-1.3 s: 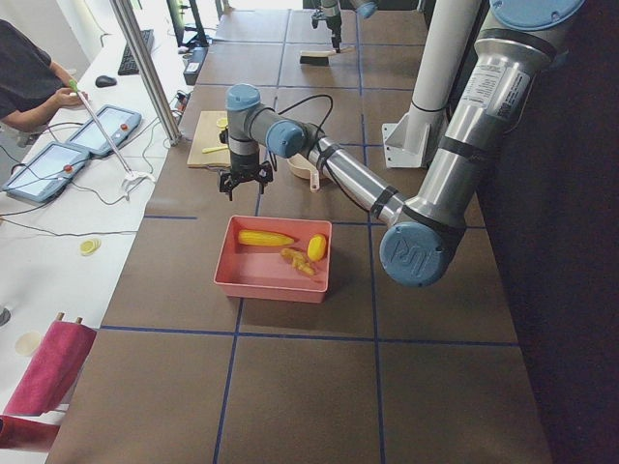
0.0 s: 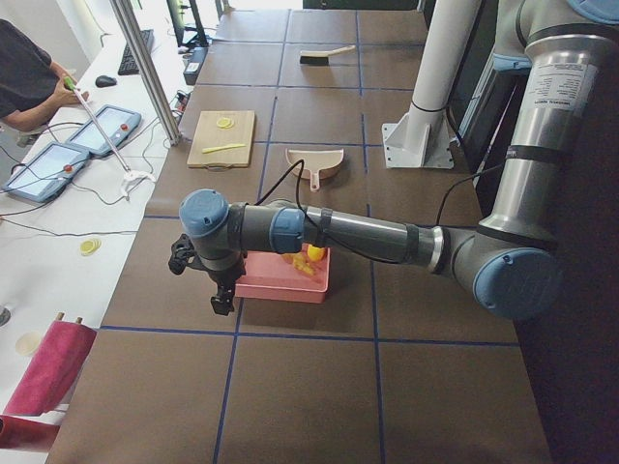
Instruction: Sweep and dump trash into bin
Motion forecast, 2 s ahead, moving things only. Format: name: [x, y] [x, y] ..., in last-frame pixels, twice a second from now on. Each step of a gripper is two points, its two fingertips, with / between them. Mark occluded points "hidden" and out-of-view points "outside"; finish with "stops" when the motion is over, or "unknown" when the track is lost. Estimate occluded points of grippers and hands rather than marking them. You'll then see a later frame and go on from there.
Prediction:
robot's left gripper: [232, 310]/[243, 277] [255, 330]/[262, 294] [268, 344]/[275, 309] [272, 345]/[279, 310] [274, 346]/[281, 311]

